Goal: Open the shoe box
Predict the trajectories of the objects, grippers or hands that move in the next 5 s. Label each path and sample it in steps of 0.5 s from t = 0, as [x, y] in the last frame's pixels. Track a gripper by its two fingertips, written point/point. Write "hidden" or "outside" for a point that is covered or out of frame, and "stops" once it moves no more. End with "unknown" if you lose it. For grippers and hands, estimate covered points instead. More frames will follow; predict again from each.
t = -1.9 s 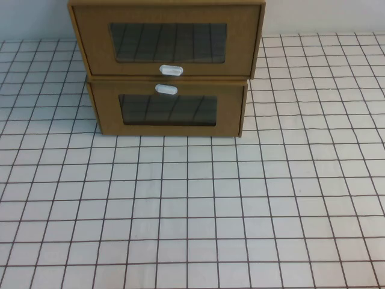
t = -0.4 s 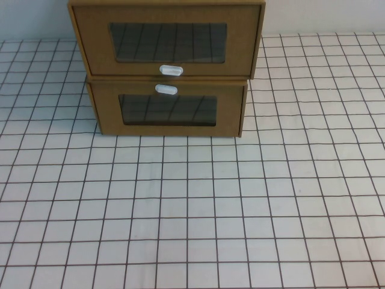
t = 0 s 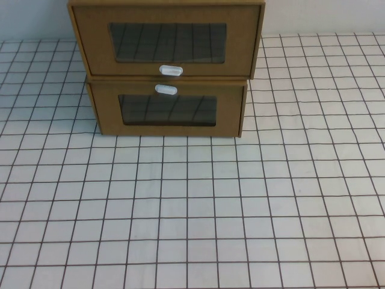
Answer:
brown cardboard shoe box drawer with window: [168, 41] [168, 41] [168, 41] [168, 41] [168, 41] [168, 41] [169, 42] [169, 43] [171, 48] stops
right gripper: outside outside outside outside outside outside outside [232, 122]/[215, 151] [193, 87]/[182, 113] [174, 72]/[168, 91] [174, 70]/[171, 88]

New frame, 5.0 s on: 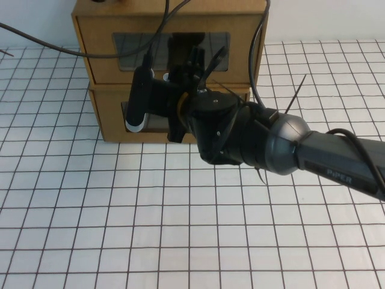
brown cardboard shoe box drawer with window: [171, 49] [171, 49] [171, 49] [170, 57] [167, 79] [166, 92] [163, 94] stops
left gripper: [95, 1]/[102, 1] [94, 1]/[102, 1] [95, 1]/[102, 1] outside outside outside outside outside outside [0, 235]/[2, 239] [3, 239]/[9, 242]
right gripper: [174, 70]/[171, 88] [174, 71]/[171, 86] [171, 73]/[170, 80] [170, 90]/[169, 96] [173, 143]/[172, 149] [188, 162]/[185, 171] [246, 125]/[232, 143] outside outside outside outside

